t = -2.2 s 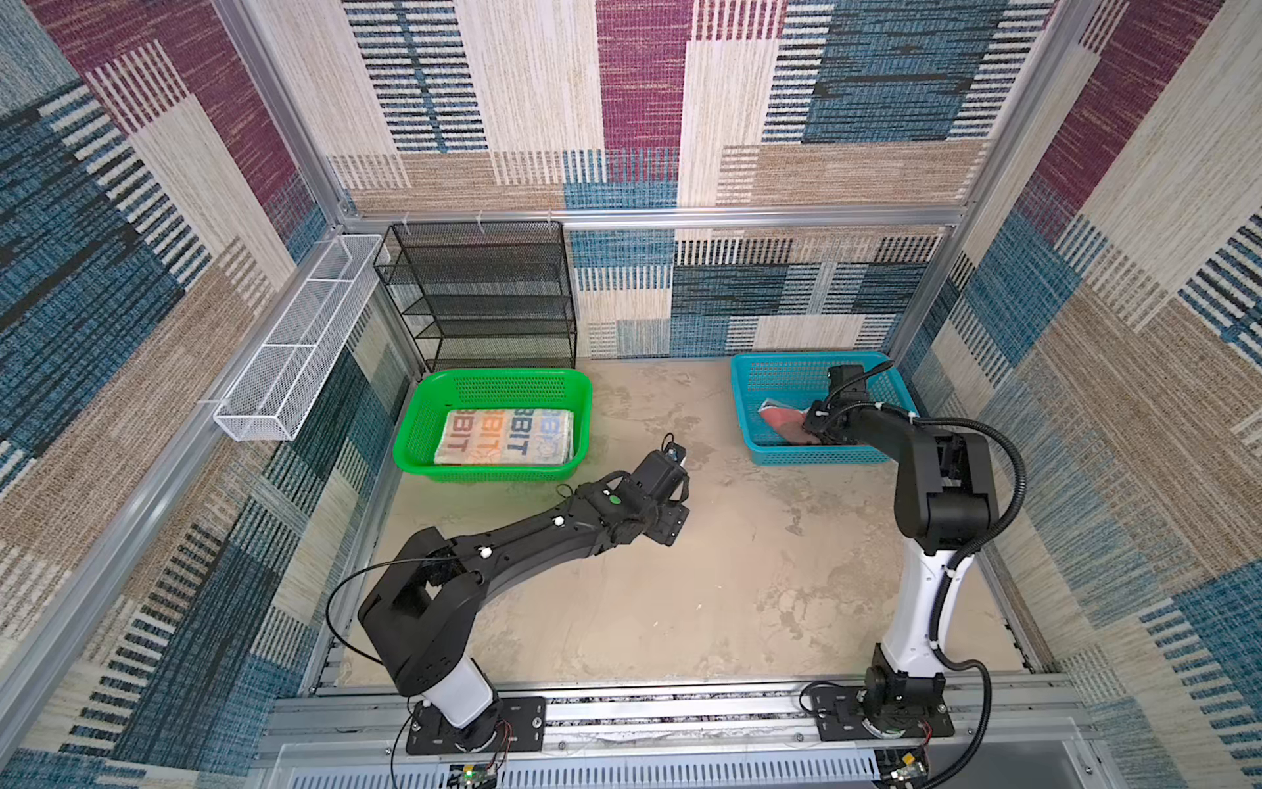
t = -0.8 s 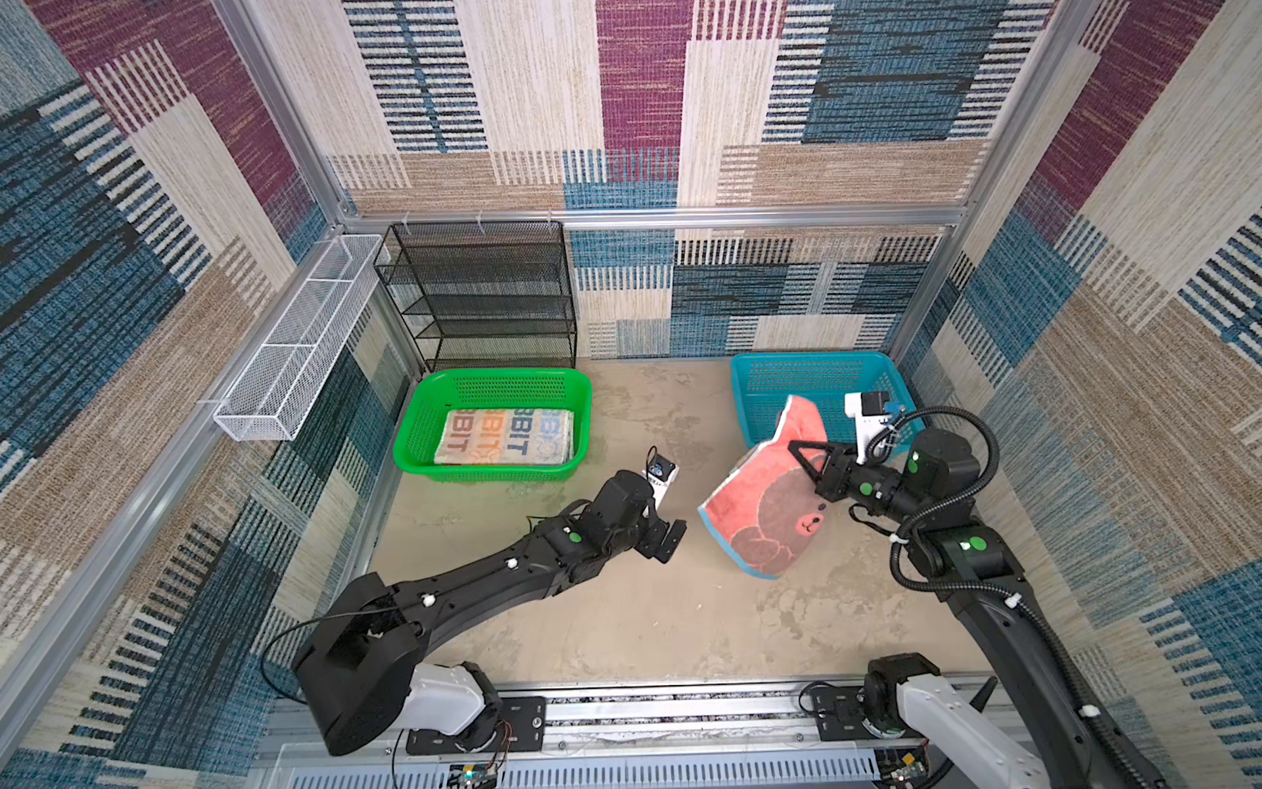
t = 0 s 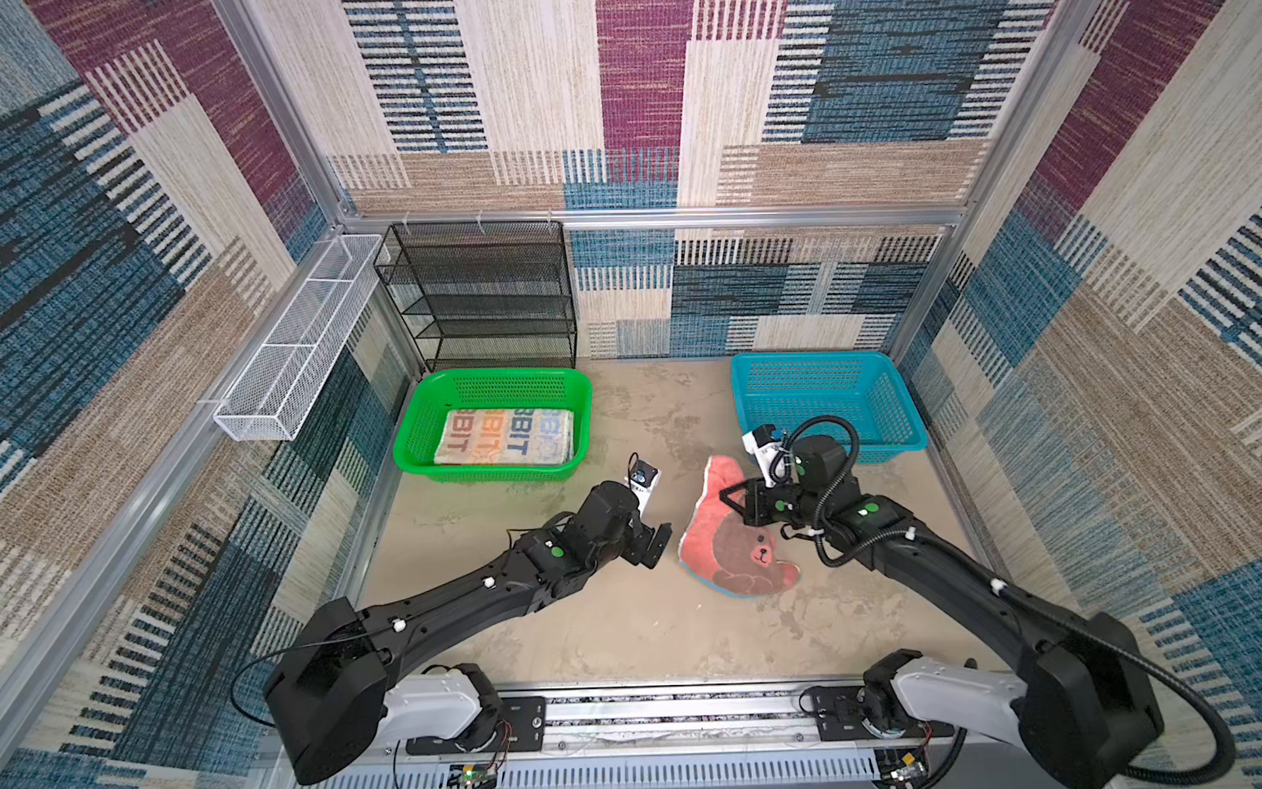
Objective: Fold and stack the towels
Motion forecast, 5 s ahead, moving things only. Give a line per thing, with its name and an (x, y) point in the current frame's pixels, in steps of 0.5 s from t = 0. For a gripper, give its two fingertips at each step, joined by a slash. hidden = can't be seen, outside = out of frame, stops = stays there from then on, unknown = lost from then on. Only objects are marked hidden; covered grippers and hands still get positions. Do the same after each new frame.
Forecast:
red bear-print towel: (734, 538) (727, 530) (721, 524) (716, 517) (716, 517) (717, 516) (705, 514) (698, 511) (698, 511) (697, 506) (689, 496)
robot's left gripper: (622, 498)/(668, 526) (616, 511)/(661, 540) (616, 508)/(660, 536) (629, 535)/(663, 551) (640, 544)/(657, 550) (654, 550)/(657, 550) (638, 530)/(640, 530) (629, 530)/(631, 530) (631, 521)/(633, 521) (634, 519)/(636, 520) (637, 485)/(639, 486)
robot's right gripper: (721, 495)/(724, 495) (688, 460)/(701, 457) (694, 445)/(727, 432) (722, 487)/(756, 471) (734, 487)/(770, 481) (739, 506)/(776, 505) (743, 530)/(774, 531) (733, 567)/(756, 566) (728, 581)/(750, 580) (730, 578)/(731, 578) (733, 520)/(734, 520)

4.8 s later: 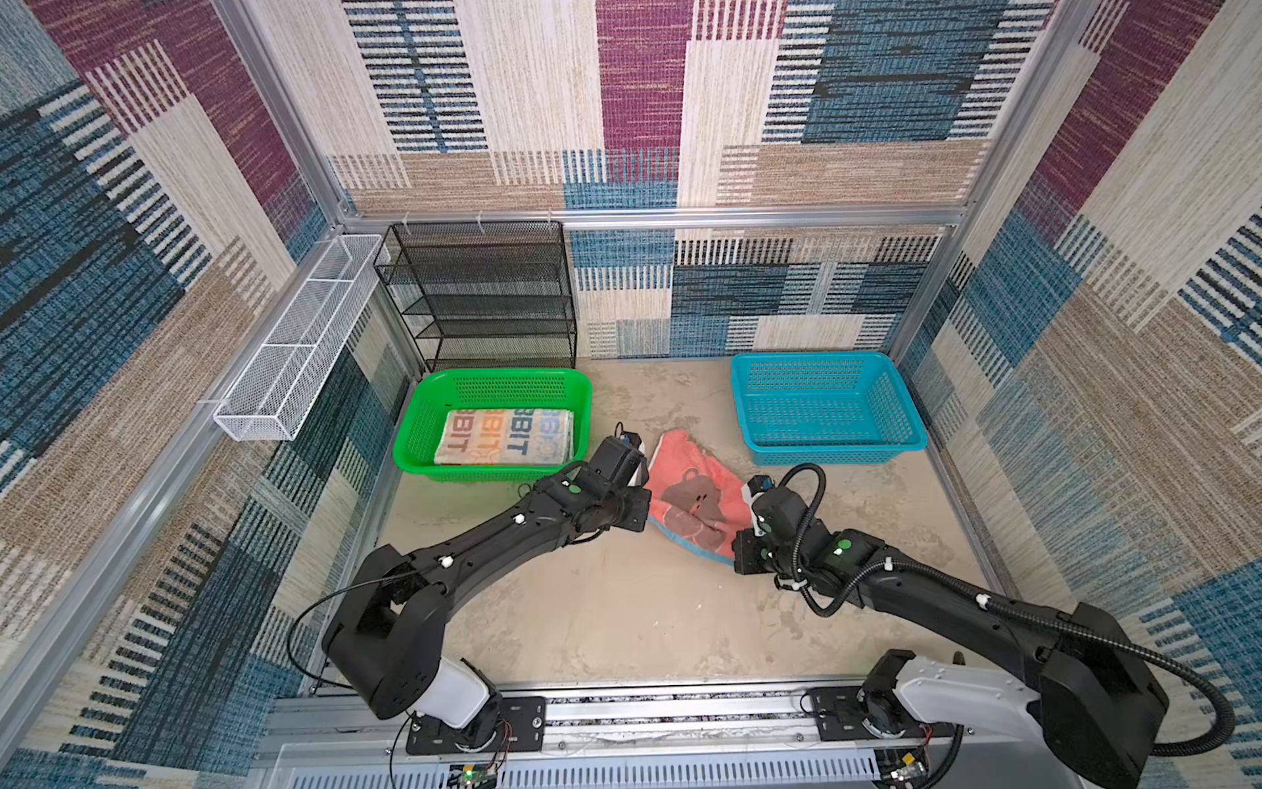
red bear-print towel: (696, 497) (674, 495) (678, 479) (680, 475) (681, 471) (682, 467) (680, 477) (676, 478) (672, 479) (668, 479) (671, 491)
robot's left gripper: (636, 505)/(638, 505) (626, 450)/(629, 450) (609, 413)/(611, 414) (600, 420)/(603, 421) (594, 413)/(597, 414) (595, 422)/(597, 423) (581, 415)/(584, 417) (596, 401)/(598, 402) (594, 408)/(596, 408) (604, 420)/(606, 420) (607, 454)/(609, 455)
robot's right gripper: (733, 546)/(734, 546) (730, 463)/(731, 463) (739, 412)/(740, 412) (753, 410)/(754, 409) (760, 398)/(761, 397) (752, 399)/(753, 398) (756, 392)/(757, 391) (731, 384)/(732, 383) (721, 392)/(722, 392) (710, 399)/(710, 399) (712, 437)/(713, 437)

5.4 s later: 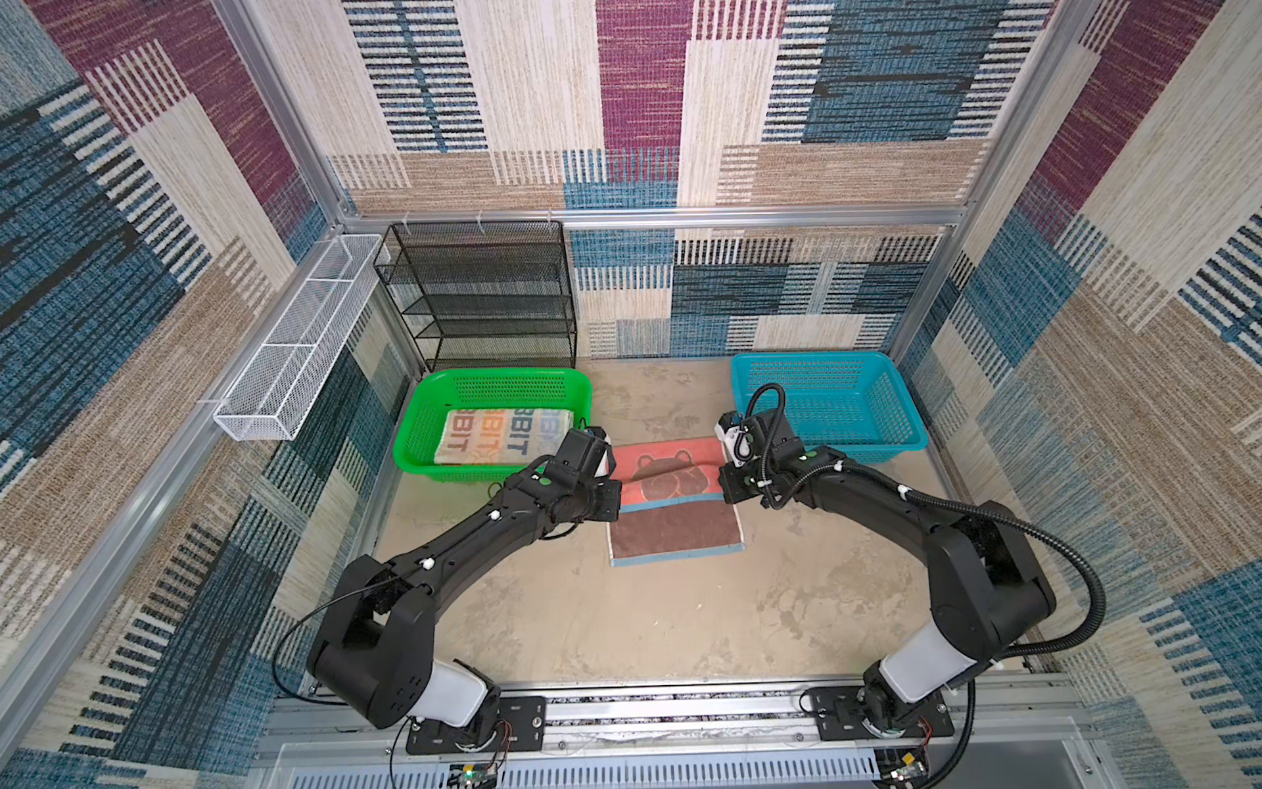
red bear-print towel: (672, 501) (672, 503) (672, 505) (672, 505) (677, 517) (684, 529) (690, 535) stops
robot's left gripper: (610, 501)/(612, 501) (618, 537)/(620, 537) (609, 533)/(616, 533) (579, 529)/(629, 529) (587, 500)/(636, 503) (602, 478)/(646, 483) (615, 472)/(655, 476) (625, 474)/(652, 477) (633, 478)/(641, 479) (634, 487)/(636, 488) (630, 497)/(633, 497)
robot's right gripper: (721, 481)/(722, 480) (728, 527)/(728, 527) (722, 512)/(744, 508) (699, 518)/(721, 512) (693, 550)/(706, 546) (711, 580)/(726, 576) (706, 521)/(745, 517) (735, 477)/(769, 481) (736, 472)/(762, 475) (733, 467)/(756, 470) (731, 470)/(747, 472)

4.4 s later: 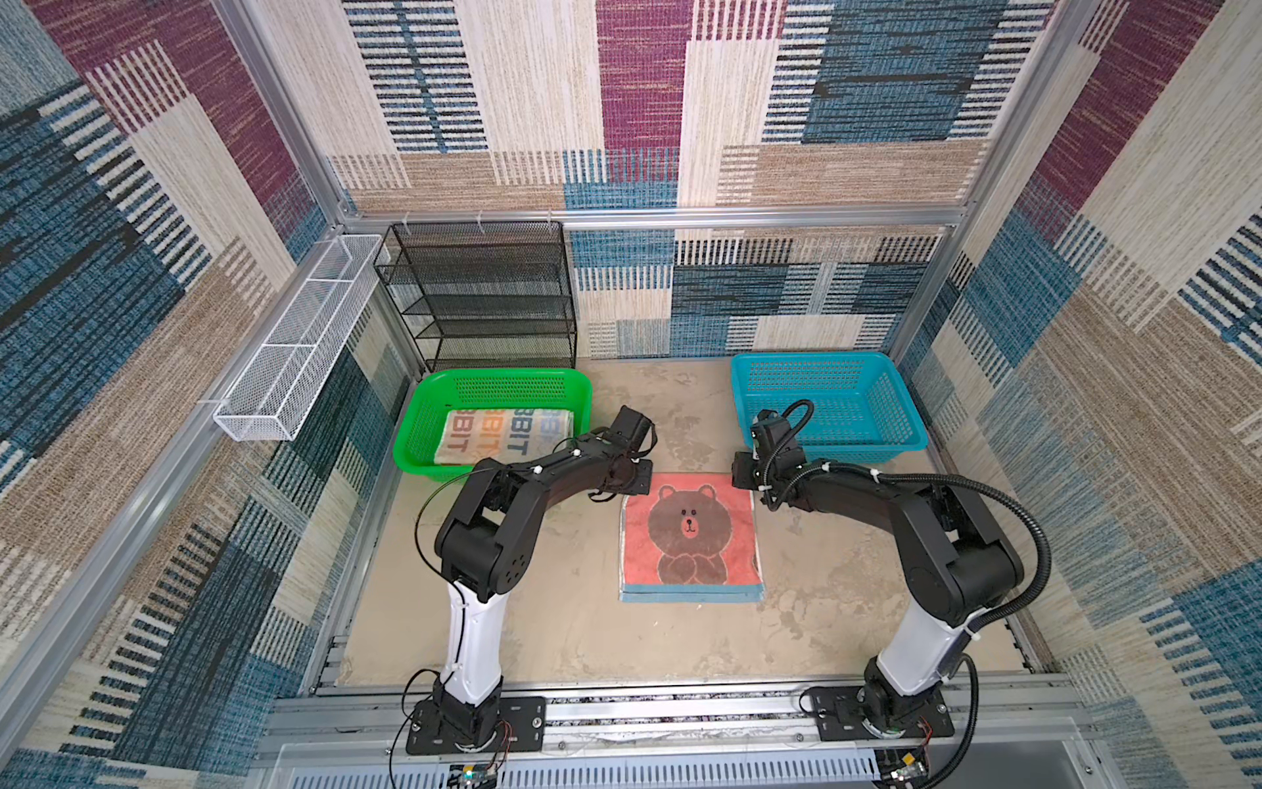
robot's left gripper: (635, 484)/(637, 484) (630, 497)/(633, 497) (630, 497)/(633, 497) (629, 501)/(632, 501) (625, 504)/(628, 504) (611, 470)/(614, 470) (615, 493)/(617, 493) (627, 541)/(630, 542) (604, 546)/(648, 551) (599, 564)/(643, 559) (627, 557)/(648, 553)
robot's right gripper: (734, 467)/(758, 470) (731, 471)/(749, 473) (728, 469)/(739, 470) (732, 473)/(742, 474) (727, 468)/(728, 468) (723, 434)/(724, 434) (733, 453)/(734, 453) (742, 505)/(743, 505) (743, 507)/(754, 508) (723, 513)/(736, 512) (717, 532)/(726, 532)

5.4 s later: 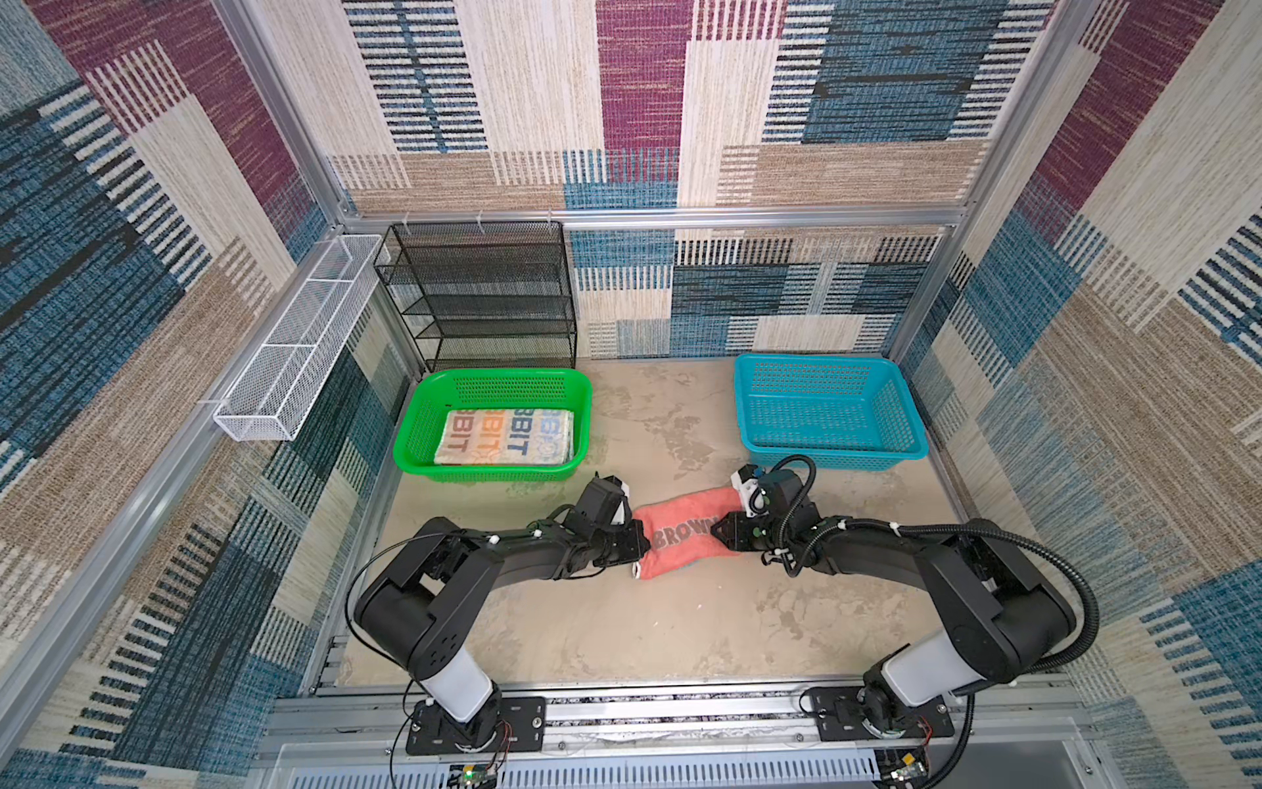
red bear-print towel: (688, 531) (657, 471) (594, 442) (535, 423) (511, 434) stops
robot's left gripper: (646, 546)/(648, 545) (619, 463)/(622, 463) (556, 406)/(560, 406) (481, 415)/(484, 416) (447, 417)/(482, 423) (450, 433)/(494, 433) (496, 477)/(548, 482) (502, 495)/(554, 503) (497, 490)/(550, 496) (498, 488)/(551, 494) (495, 482)/(545, 486)
robot's right gripper: (711, 531)/(722, 531) (730, 497)/(756, 497) (738, 512)/(767, 513) (751, 509)/(784, 511) (747, 507)/(780, 509) (741, 503)/(781, 503) (753, 493)/(802, 494) (804, 472)/(858, 481) (825, 456)/(877, 467) (813, 448)/(864, 450) (804, 462)/(853, 457)

